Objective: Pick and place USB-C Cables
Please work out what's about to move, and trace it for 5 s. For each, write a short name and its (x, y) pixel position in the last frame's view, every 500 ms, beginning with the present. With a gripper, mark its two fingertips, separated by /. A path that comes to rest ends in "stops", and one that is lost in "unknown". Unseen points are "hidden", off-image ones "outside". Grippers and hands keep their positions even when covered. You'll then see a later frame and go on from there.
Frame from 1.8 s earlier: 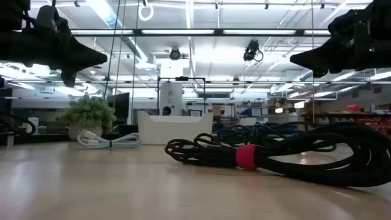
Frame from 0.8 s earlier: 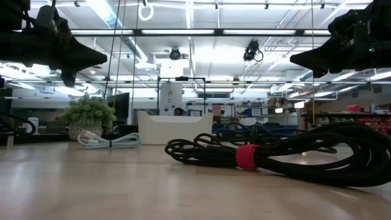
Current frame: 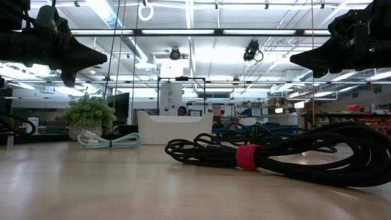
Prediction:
robot's left gripper: (107, 60)/(107, 59) (106, 59)/(106, 58) (103, 61)/(103, 59) (101, 56)/(101, 55) (100, 55)/(100, 54) (100, 56)/(100, 55) (101, 56)/(101, 55) (103, 61)/(104, 60) (105, 42)/(105, 41) (123, 70)/(123, 70) (135, 80)/(136, 79)

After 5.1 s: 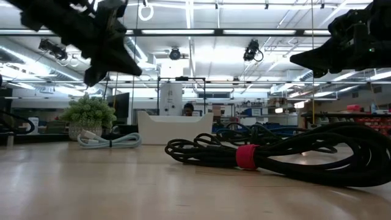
white coiled cable with black tie: (109, 140) (109, 140) (109, 140) (109, 140) (109, 140) (109, 140) (109, 140) (109, 140) (109, 140) (112, 137) (117, 133)
robot's left gripper: (142, 73)/(143, 72) (162, 33)/(163, 32) (163, 5)/(163, 4) (140, 54)/(142, 48) (127, 87)/(128, 84) (129, 106)/(128, 103) (114, 136)/(114, 135) (122, 135)/(123, 135) (121, 137)/(121, 137) (115, 149)/(115, 149) (116, 148)/(116, 147)

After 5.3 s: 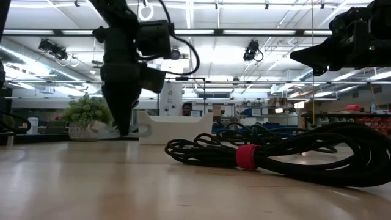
white coiled cable with black tie: (120, 130) (149, 88) (180, 41) hidden hidden hidden hidden (213, 28) (201, 64) (189, 91) (182, 108)
robot's left gripper: (127, 136)/(126, 135) (152, 96)/(152, 95) (186, 46)/(187, 44) outside outside outside outside (220, 29)/(220, 29) (202, 70)/(202, 69) (192, 95)/(193, 94) (185, 114)/(185, 113)

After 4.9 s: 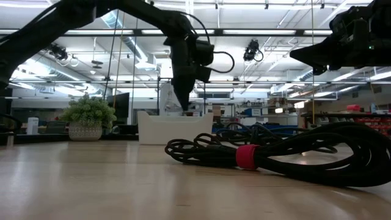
white coiled cable with black tie: (183, 106) (180, 116) (180, 125) hidden hidden hidden hidden hidden hidden hidden hidden
robot's left gripper: (186, 111)/(186, 111) (183, 121)/(183, 121) (184, 130)/(184, 130) (187, 135)/(187, 134) (187, 135)/(187, 134) (188, 117)/(188, 116) (194, 77)/(194, 75) (217, 42)/(218, 39) (231, 27)/(231, 22) (247, 55)/(246, 46) (247, 71)/(239, 57)

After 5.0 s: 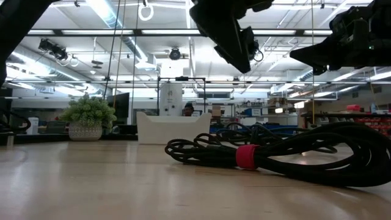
black coiled cable with red strap: (281, 155) (281, 155) (281, 155) (279, 155) (260, 127) (238, 62) (232, 28) hidden hidden hidden hidden
robot's left gripper: (247, 71)/(239, 57) (247, 125)/(232, 118) (268, 142)/(252, 138) (255, 165)/(244, 163) (225, 149)/(220, 147) (231, 69)/(228, 64) (226, 23)/(225, 19) outside outside outside outside

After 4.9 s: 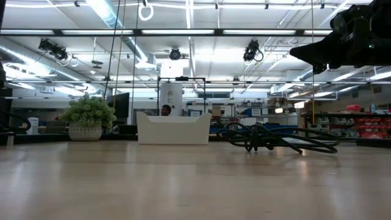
black coiled cable with red strap: hidden (185, 37) (175, 82) (176, 98) (177, 106) (176, 119) (174, 129) hidden hidden hidden hidden
robot's left gripper: outside (188, 40)/(189, 38) (178, 84)/(178, 85) (179, 99)/(179, 99) (178, 106)/(179, 107) (178, 122)/(178, 123) (174, 134)/(174, 135) (176, 128)/(177, 131) (183, 109)/(184, 109) (187, 80)/(187, 79) (196, 29)/(196, 24)

